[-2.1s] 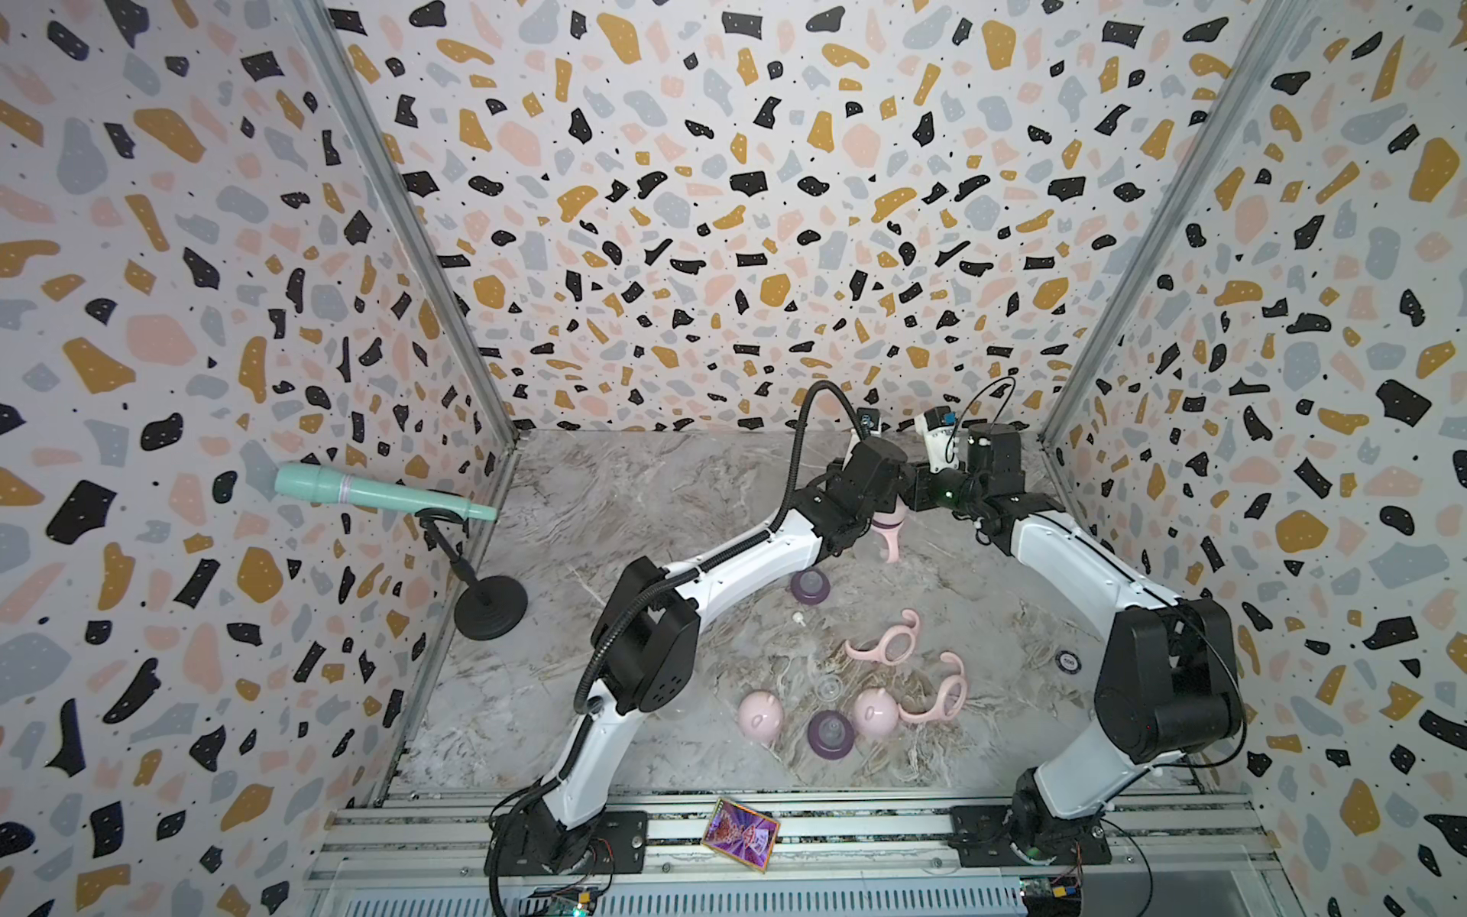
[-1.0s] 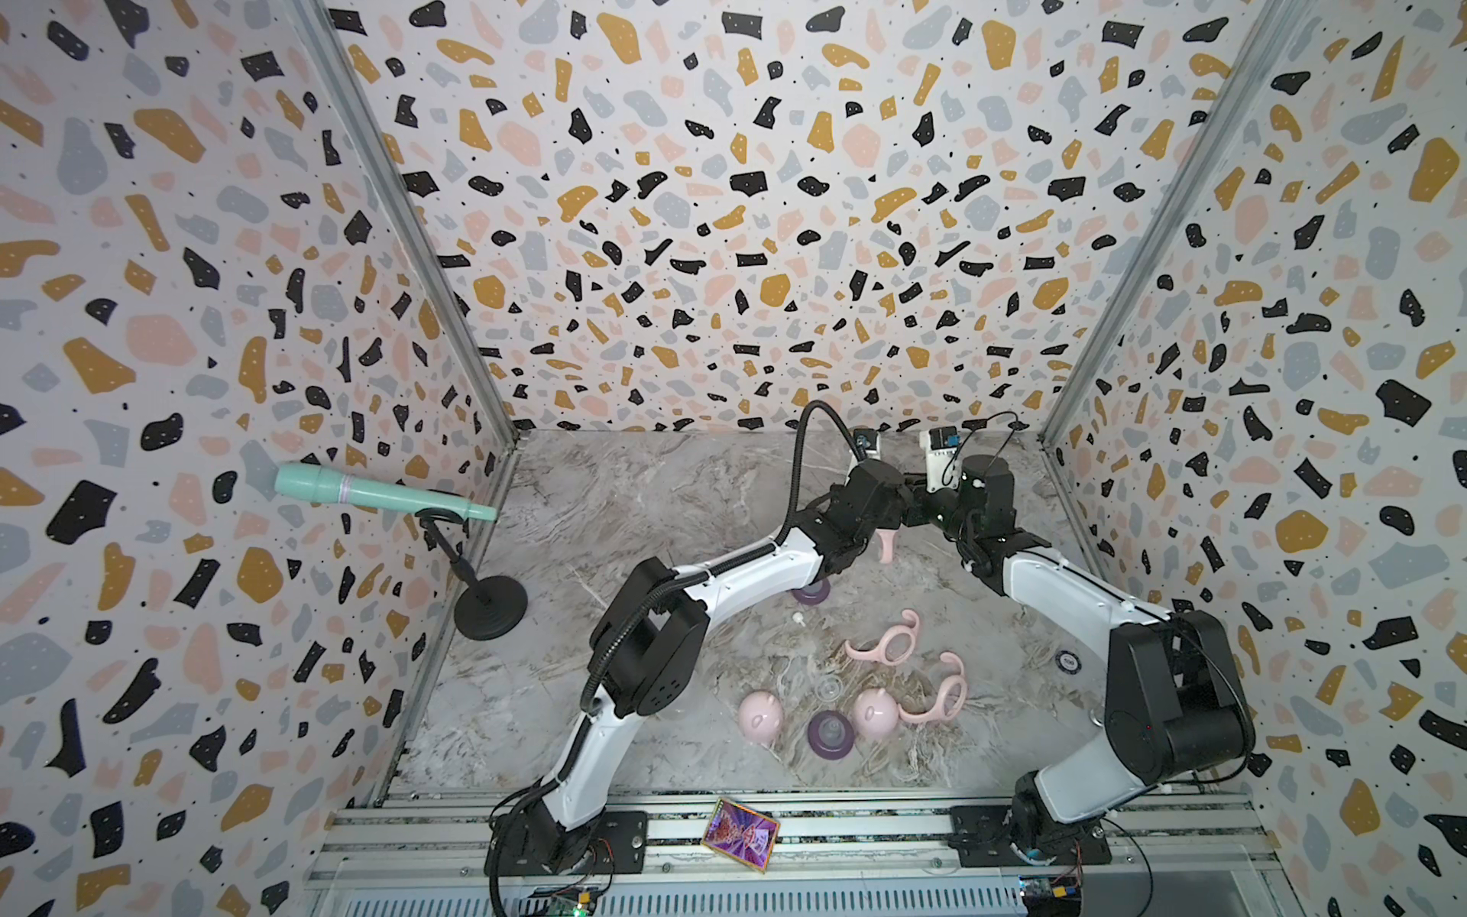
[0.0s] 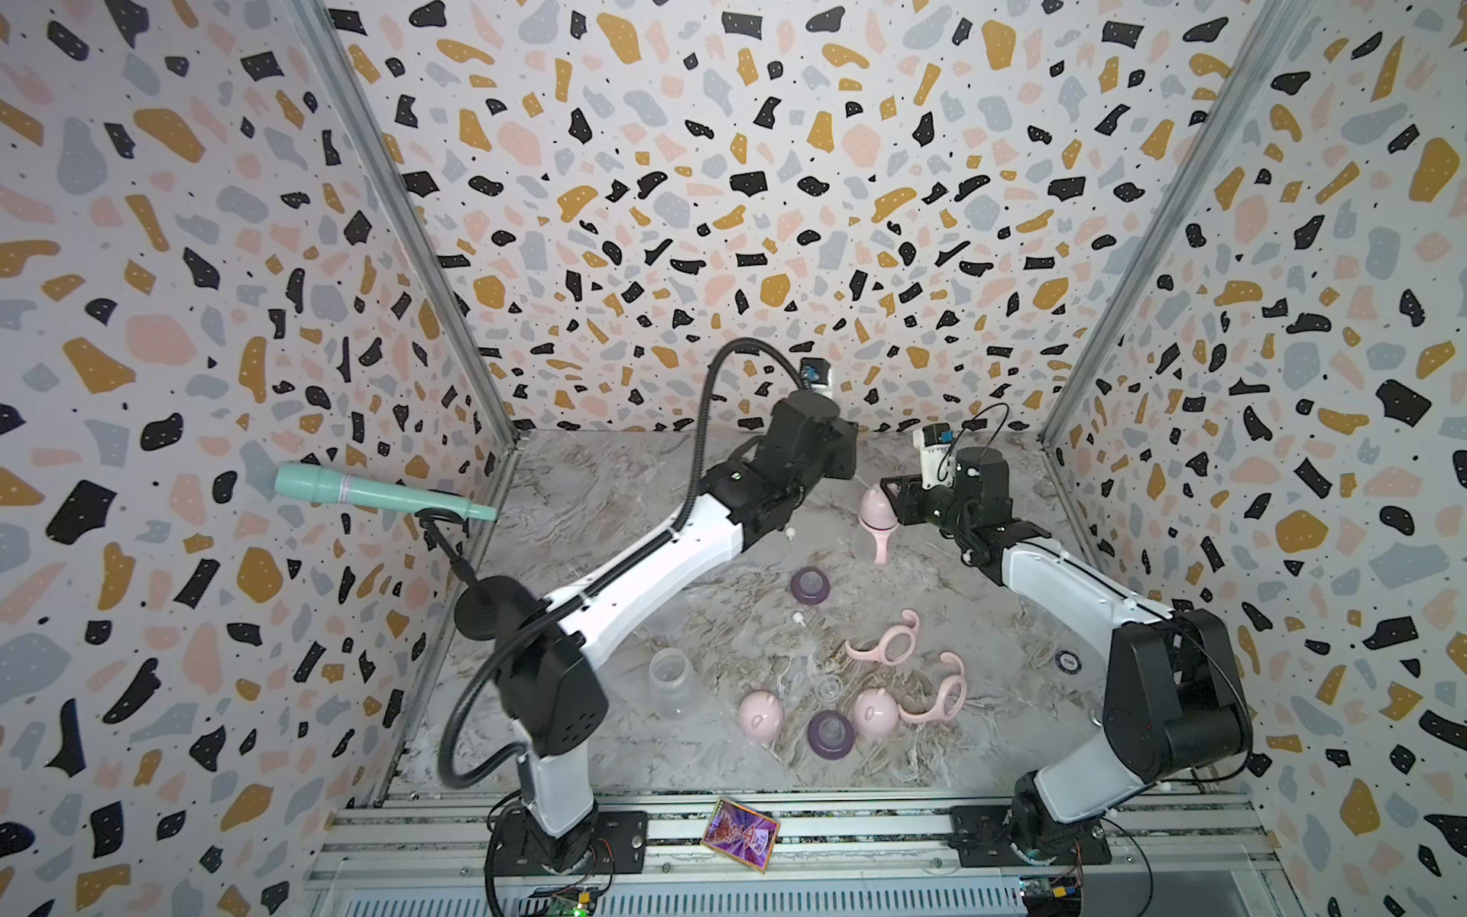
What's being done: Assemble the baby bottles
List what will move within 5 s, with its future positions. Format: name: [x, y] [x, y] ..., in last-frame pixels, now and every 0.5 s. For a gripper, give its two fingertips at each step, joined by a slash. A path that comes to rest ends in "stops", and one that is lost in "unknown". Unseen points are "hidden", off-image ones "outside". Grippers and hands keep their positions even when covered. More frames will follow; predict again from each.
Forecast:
clear bottle body: [672, 679] [672, 679] [672, 679] [672, 679] [672, 679] [672, 679] [695, 668] [761, 569] [764, 562] [756, 572] [754, 573]
robot's left gripper: [828, 424]/[860, 428] [700, 515]/[751, 521] [622, 524]/[691, 523] [532, 569]/[605, 552] [524, 578]/[594, 558] [528, 574]/[596, 555] [545, 555]/[614, 548] [665, 532]/[723, 569] [732, 545]/[773, 603] [743, 552]/[777, 611] [750, 568]/[776, 614]
robot's right gripper: [882, 484]/[896, 483] [884, 471]/[900, 470] [839, 463]/[874, 449] [735, 626]/[758, 582] [665, 699]/[687, 640] [654, 691]/[680, 642] [663, 677]/[682, 648] [766, 544]/[790, 526] [761, 542]/[777, 521] [745, 564]/[757, 540] [747, 573]/[759, 547]

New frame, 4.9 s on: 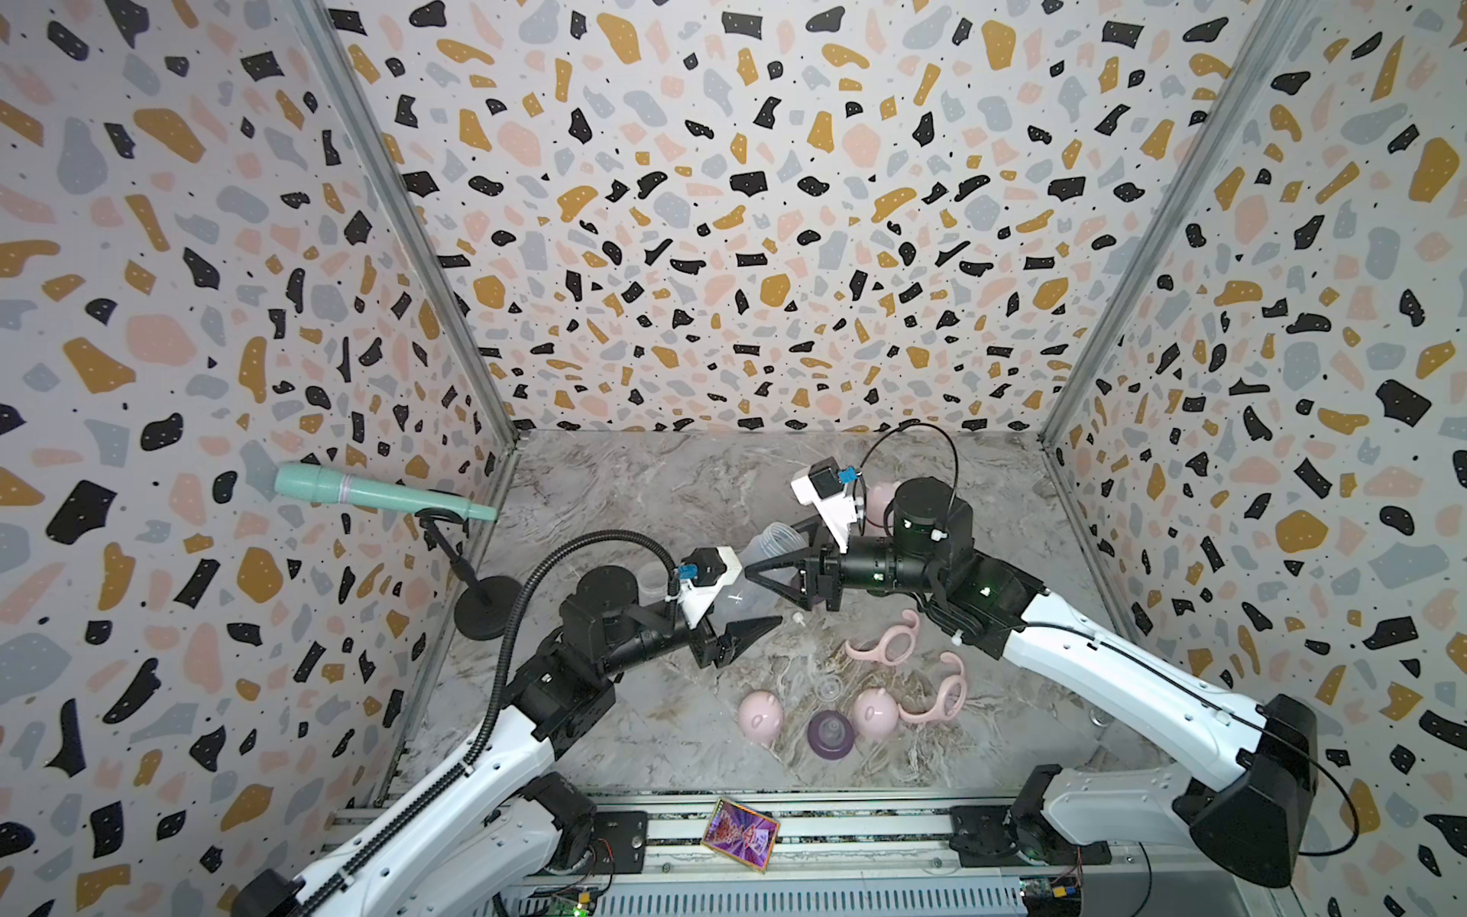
clear bottle body: [759, 573] [736, 571] [713, 575] [708, 579] [704, 582] [704, 587] [704, 587] [704, 587] [700, 591] stops
pink handle ring: [887, 642] [887, 642] [887, 642] [887, 642] [887, 642] [892, 642] [896, 626] [902, 626] stops
robot's left gripper: [751, 569]/[776, 615] [723, 567]/[757, 605] [696, 576]/[734, 611] [688, 582]/[726, 617] [692, 583]/[729, 619] [691, 586]/[728, 623] [691, 586]/[728, 623] [691, 586]/[727, 624] [688, 588]/[725, 627] stops
robot's right gripper: [745, 572]/[757, 547] [803, 550]/[830, 524] [798, 597]/[838, 579] [819, 598]/[855, 583] [875, 629]/[914, 631] [884, 637]/[907, 640] [902, 624]/[912, 623] [889, 623]/[927, 624] [888, 645]/[908, 653] [897, 651]/[912, 657] [917, 650]/[922, 652]

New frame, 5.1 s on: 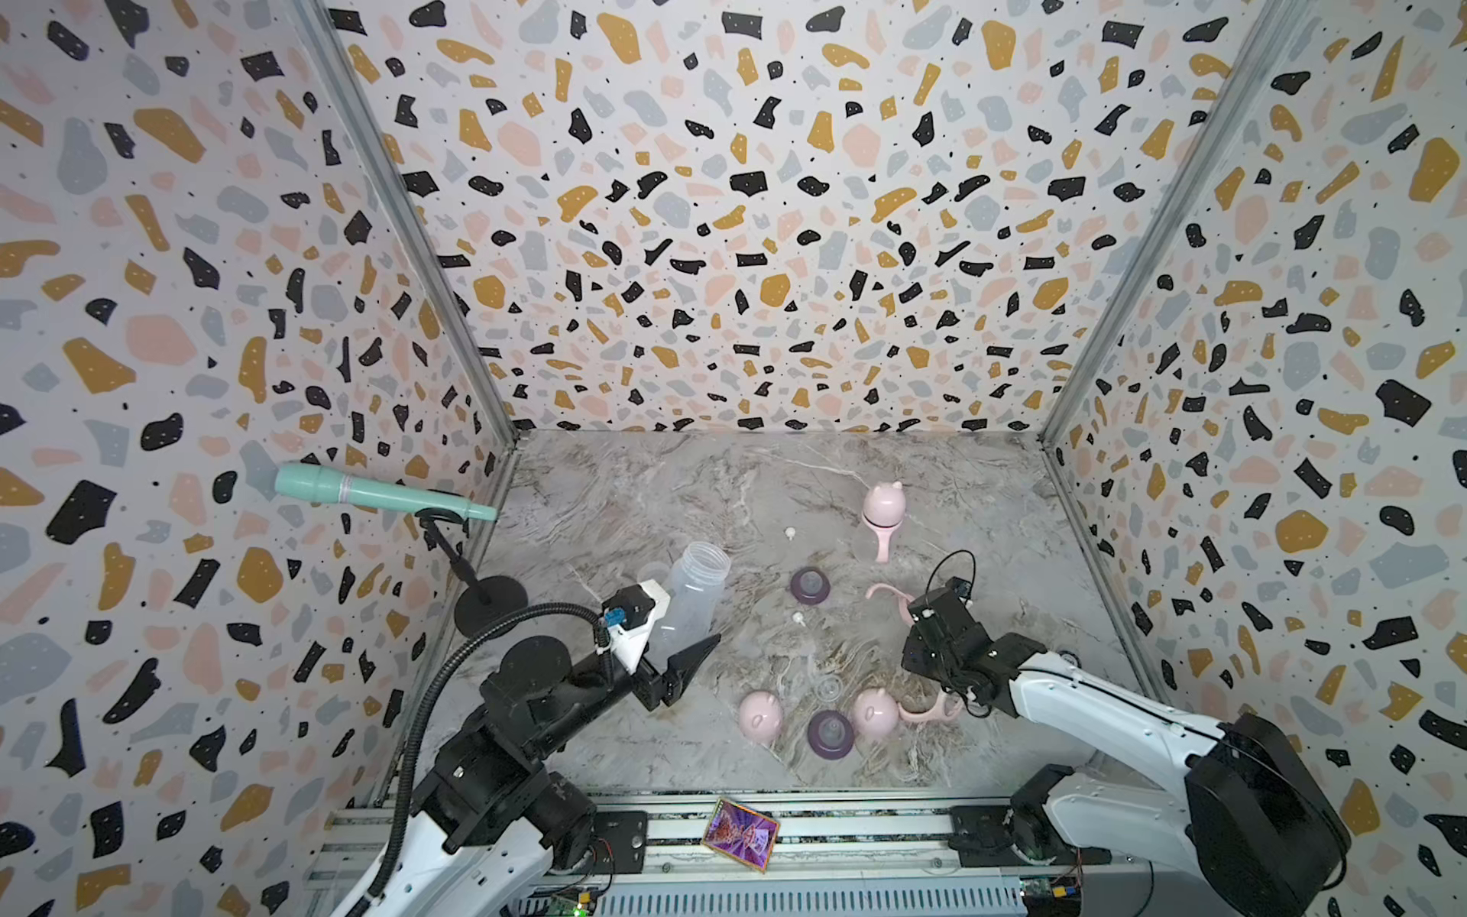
clear bottle body: [690, 598] [724, 608] [755, 615] [762, 616] [764, 615] [766, 614] [771, 600] [769, 596] [739, 570] [683, 571] [668, 580]
pink handle ring: [905, 617] [901, 569] [842, 561] [817, 566] [801, 575] [789, 582] [783, 580] [777, 580] [746, 552] [686, 551] [670, 560]
robot's left gripper: [680, 594]/[717, 634] [716, 603]/[745, 647] [759, 618]/[774, 666] [769, 614]/[782, 662] [767, 607]/[781, 656] [768, 610]/[781, 657] [773, 603]/[785, 649] [775, 605]/[786, 652] [731, 562]/[761, 604] [668, 565]/[711, 599] [655, 578]/[699, 611]
robot's right gripper: [920, 648]/[925, 650] [909, 582]/[913, 581] [855, 551]/[859, 548] [810, 563]/[814, 558] [805, 574]/[808, 569] [809, 575]/[813, 570] [804, 575]/[809, 570] [804, 584]/[809, 579] [805, 617]/[842, 574] [790, 601]/[832, 569] [791, 582]/[837, 563]

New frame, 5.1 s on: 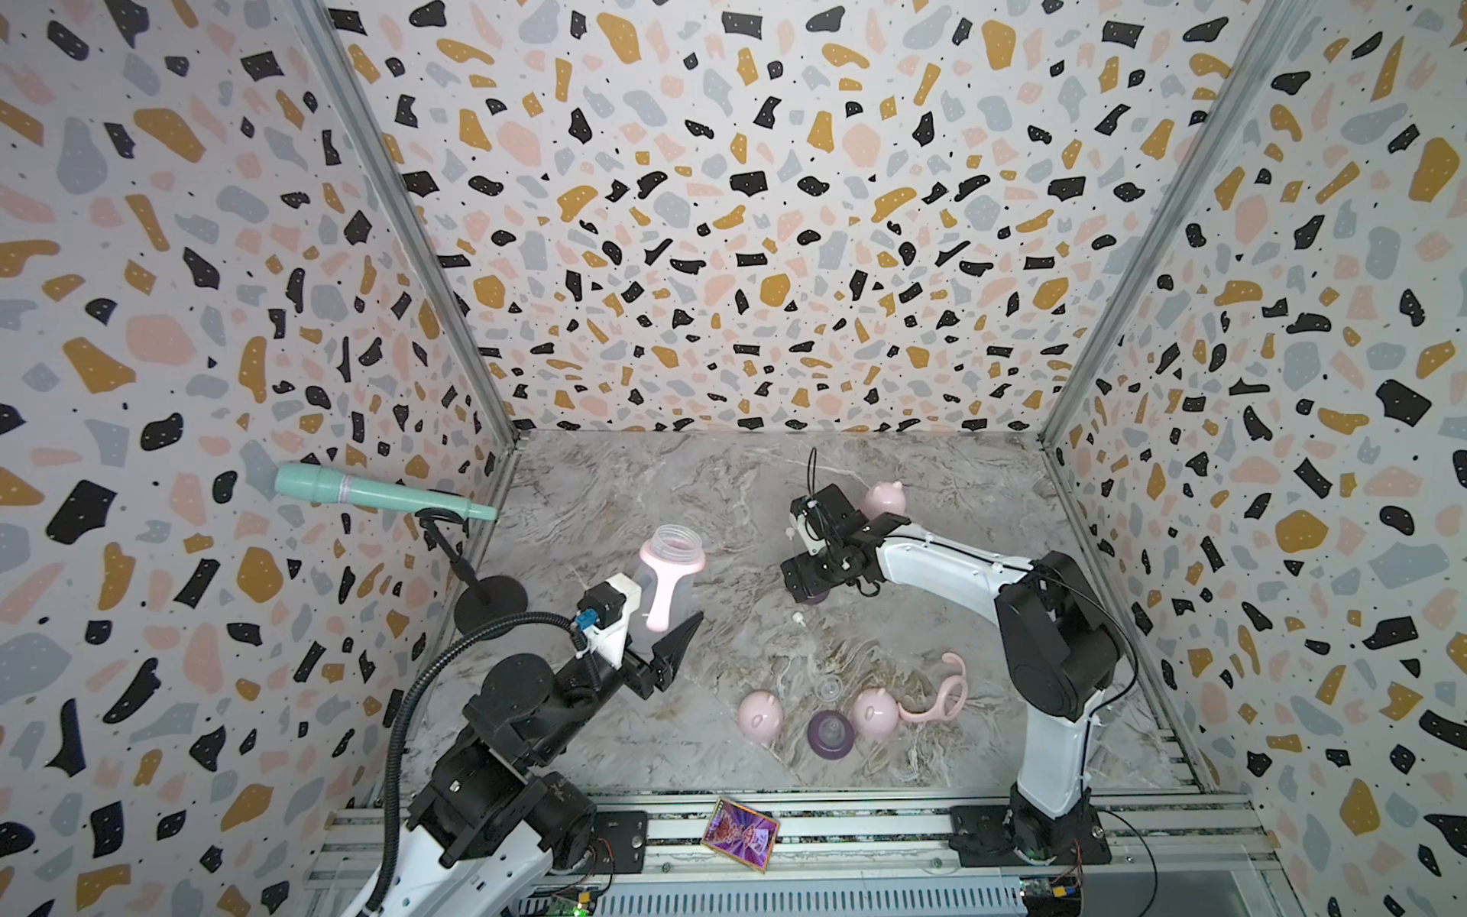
clear bottle body: [667, 582] [666, 585] [665, 587] [669, 582] [683, 571] [683, 571] [681, 573] [678, 575] [678, 576] [682, 575] [699, 568]
pink handle ring: [669, 562] [669, 564] [669, 566] [672, 562] [688, 552] [688, 552] [686, 554] [683, 557] [684, 558] [688, 557] [704, 550]
purple screw collar: [809, 585] [809, 585] [809, 585] hidden hidden [838, 619] stops
robot's left gripper: [655, 578]/[699, 611] [654, 581]/[698, 615] [654, 582]/[697, 615] [658, 578]/[701, 611] [672, 571]/[714, 603] [673, 571]/[715, 602] [672, 573]/[714, 605] [667, 576]/[710, 607] [669, 577]/[710, 608] [669, 578]/[710, 609] [686, 565]/[727, 595]
robot's right gripper: [789, 583]/[833, 564] [792, 598]/[834, 580] [795, 594]/[827, 580] [791, 580]/[823, 565] [785, 550]/[818, 534] [833, 638]/[867, 620] [792, 593]/[833, 569] [791, 589]/[826, 570] [792, 591]/[824, 576] [797, 592]/[818, 582] [796, 566]/[817, 554]

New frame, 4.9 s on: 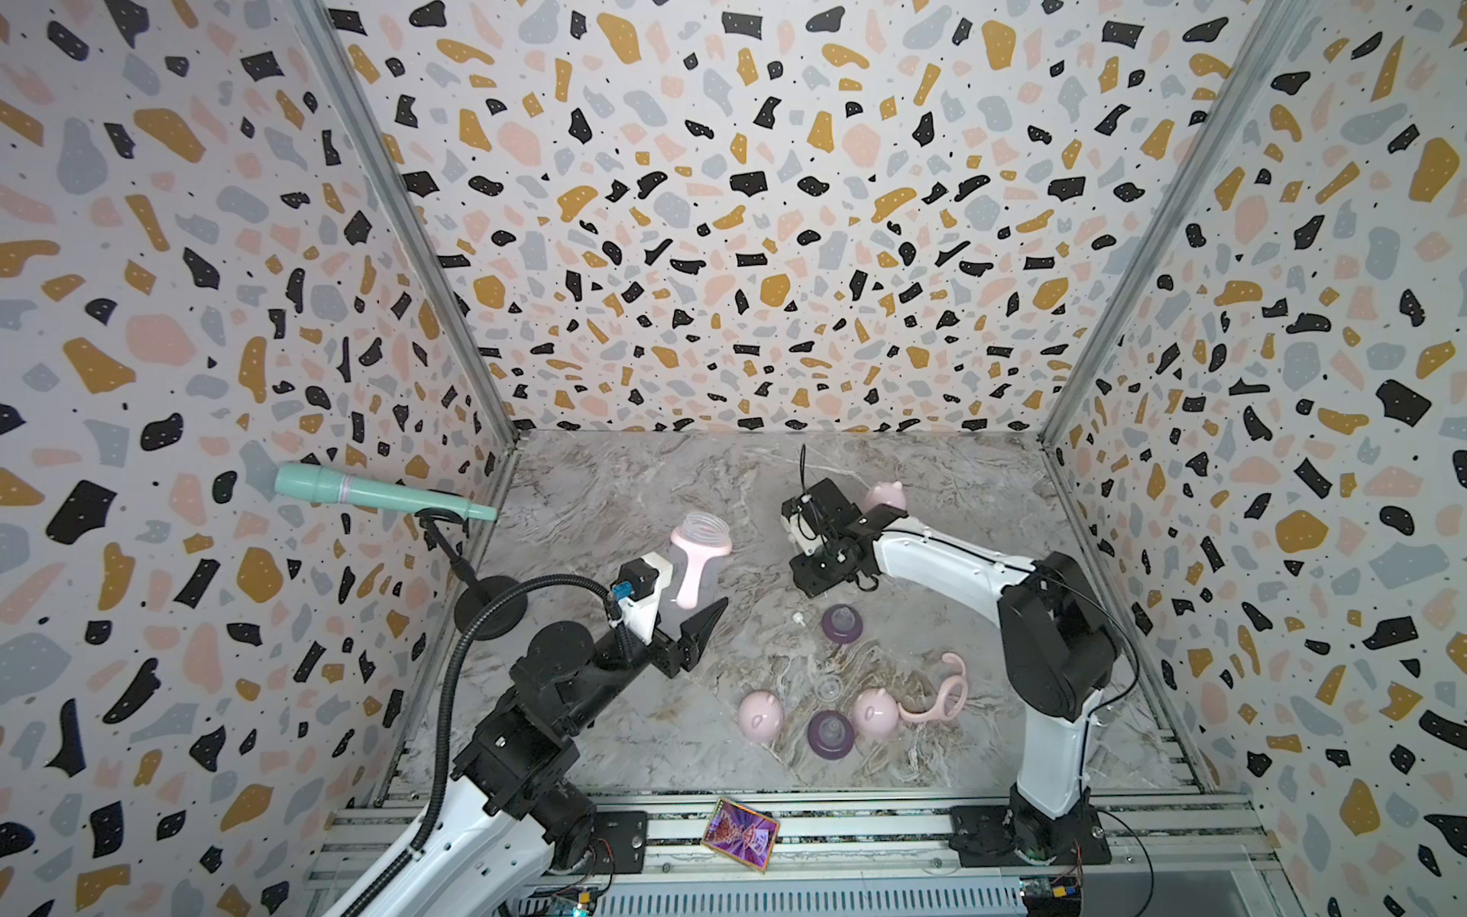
clear bottle body: [694, 566] [717, 577] [743, 594] stops
pink handle ring: [699, 548] [723, 558] [754, 575] stops
clear nipple with weighted straw: hidden [789, 525] [789, 564] [777, 541] [775, 536] [831, 634] [889, 649] [889, 649] [889, 649] [893, 649] [881, 585]
robot's left gripper: [682, 568]/[723, 598] [700, 567]/[738, 599] [724, 583]/[757, 620] stops
robot's right gripper: [798, 582]/[819, 570] [794, 539]/[816, 523] [778, 535]/[798, 512] [770, 542]/[789, 519] [768, 539]/[785, 516] [778, 535]/[784, 528] [896, 596]/[911, 594] [891, 605]/[914, 608] [887, 625]/[906, 628] [896, 641]/[902, 642] [889, 593]/[891, 593]

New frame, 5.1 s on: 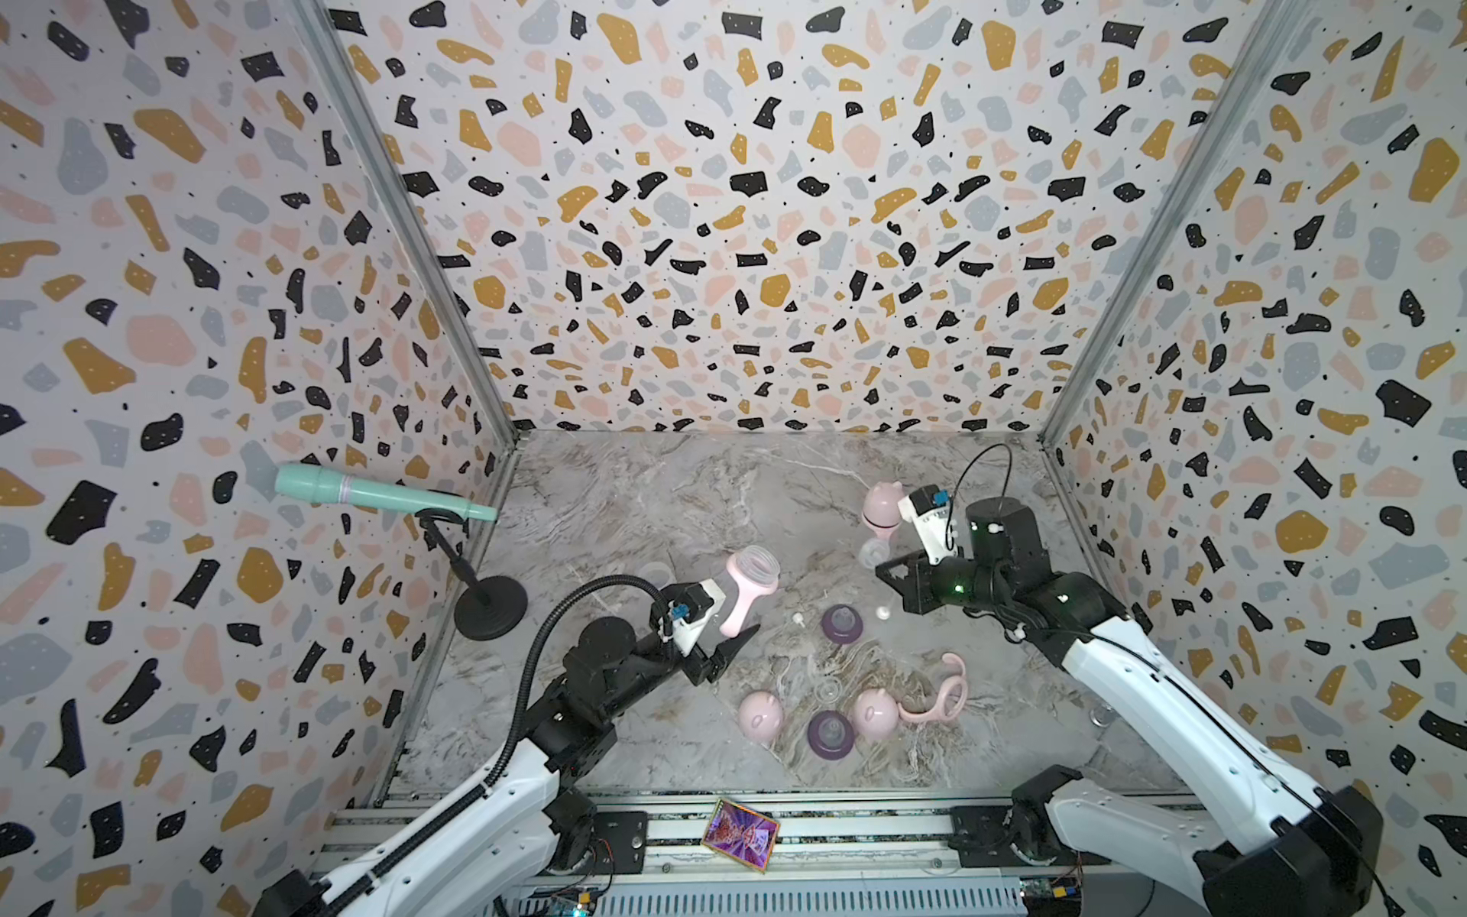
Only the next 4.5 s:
clear nipple with weighted straw: [878, 569] [824, 505] [788, 502] [775, 517] [773, 514] [756, 530] [741, 548] [739, 552] [752, 555] [752, 563]
robot's right gripper: [878, 572]/[879, 571] [825, 482]/[826, 481] [779, 501]/[780, 500] [765, 514]/[765, 513] [764, 511]/[765, 510] [749, 528]/[749, 527] [744, 554]/[748, 544] [751, 566]/[765, 537] [759, 521]/[768, 506] [759, 537]/[765, 530]

